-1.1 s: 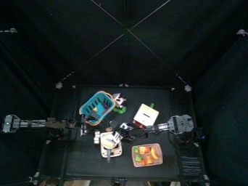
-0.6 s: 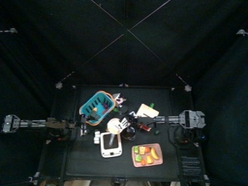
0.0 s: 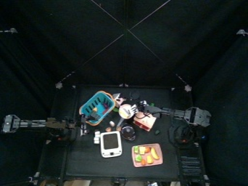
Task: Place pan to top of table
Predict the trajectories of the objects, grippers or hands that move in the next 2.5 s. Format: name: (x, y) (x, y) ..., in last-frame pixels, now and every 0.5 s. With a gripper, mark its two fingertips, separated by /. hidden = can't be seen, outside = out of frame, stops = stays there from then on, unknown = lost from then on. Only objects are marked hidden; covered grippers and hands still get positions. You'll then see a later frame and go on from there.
small toy pan with gray handle: (125, 114) (131, 105) (136, 98) (135, 99) (135, 101) (136, 102)
robot's right gripper: (130, 107)/(131, 107) (137, 99)/(138, 99) (143, 93)/(144, 92) (142, 95)/(142, 94) (141, 97)/(141, 97) (139, 99)/(145, 97)

